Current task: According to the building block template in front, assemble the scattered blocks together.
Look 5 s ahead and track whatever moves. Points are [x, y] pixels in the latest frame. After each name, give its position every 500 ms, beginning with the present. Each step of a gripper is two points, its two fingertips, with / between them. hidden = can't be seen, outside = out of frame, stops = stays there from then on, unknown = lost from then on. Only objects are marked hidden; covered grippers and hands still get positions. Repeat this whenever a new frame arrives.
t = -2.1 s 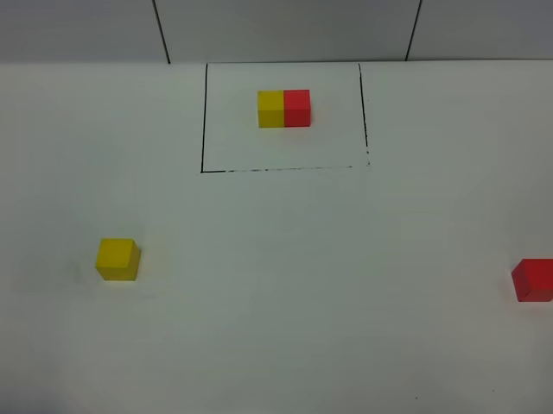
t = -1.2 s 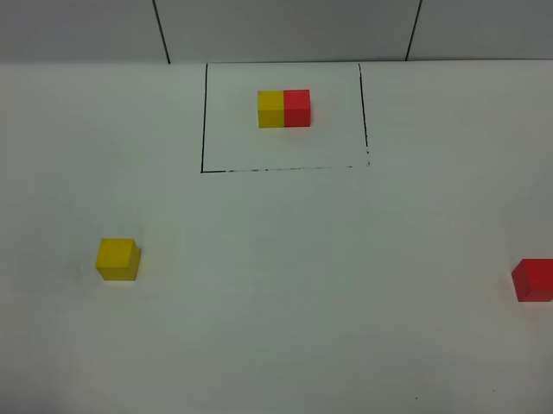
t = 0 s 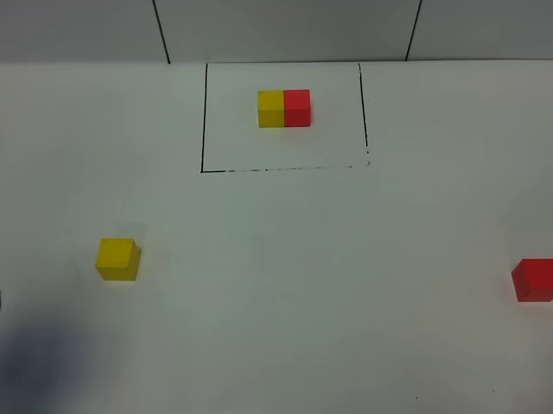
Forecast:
yellow block: [118, 260] [118, 260] [118, 260] [118, 260] [118, 260] [114, 263] [138, 239] [205, 201] [261, 206] [283, 208] [283, 208]
left gripper: outside [60, 283]/[9, 286] [104, 266]/[29, 270] [128, 264]/[55, 267] [144, 266]/[76, 268] [136, 273]/[85, 272] [153, 249]/[120, 240] [211, 217]/[196, 197] [260, 231]/[257, 202] [280, 236]/[281, 204] [281, 238]/[281, 201]

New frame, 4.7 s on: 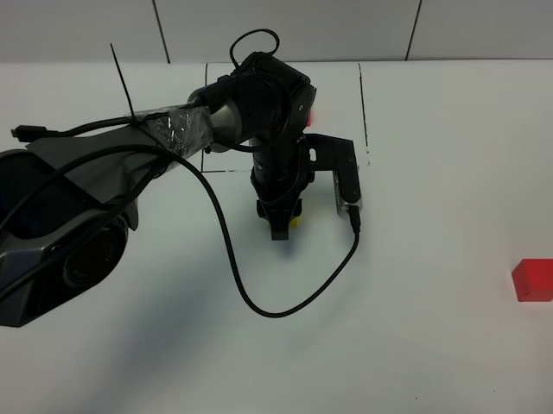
left gripper: [280, 236]/[281, 204] [281, 238]/[280, 197] [242, 200]/[235, 170] [203, 161]/[190, 142] [155, 138]/[134, 127] [91, 164]/[65, 160] [26, 231]/[14, 231] outside outside outside outside

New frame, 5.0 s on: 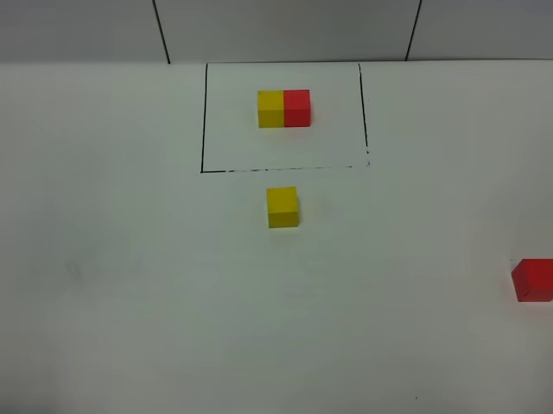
red block: [535, 280] [535, 280] [535, 280] [535, 280] [535, 280] [535, 280] [535, 280] [535, 280] [535, 280] [533, 277] [523, 263]
right gripper: outside outside outside outside outside [508, 275]/[551, 275] [503, 282]/[551, 280] [504, 289]/[551, 285] [508, 292]/[551, 285] [513, 290]/[551, 279] [514, 276]/[540, 261]

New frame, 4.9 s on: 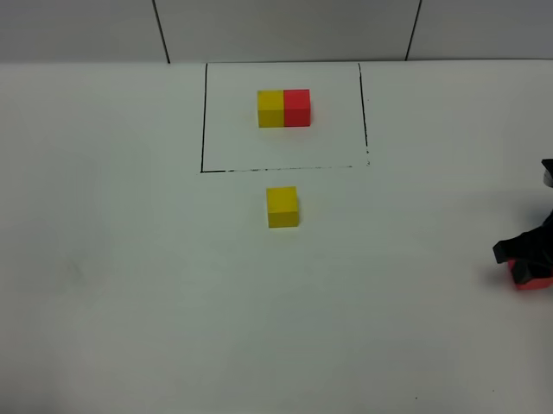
red block: [530, 269] [486, 230] [442, 191] [393, 186] [347, 194] [329, 205] [322, 204] [316, 206] [310, 207] stops
right gripper: [520, 281]/[548, 267] [483, 252]/[497, 228] [446, 222]/[447, 190] [402, 216]/[398, 183] [360, 219]/[356, 187] [342, 226]/[339, 197] [336, 228]/[332, 197] [330, 230]/[327, 200] [325, 233]/[322, 202] [325, 234]/[321, 202] [317, 229]/[324, 206]

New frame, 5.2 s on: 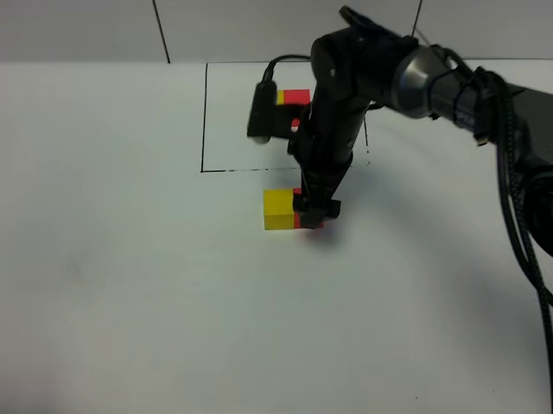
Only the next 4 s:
right gripper: [311, 225]/[327, 209] [429, 114]/[453, 101] outside outside outside outside outside outside outside

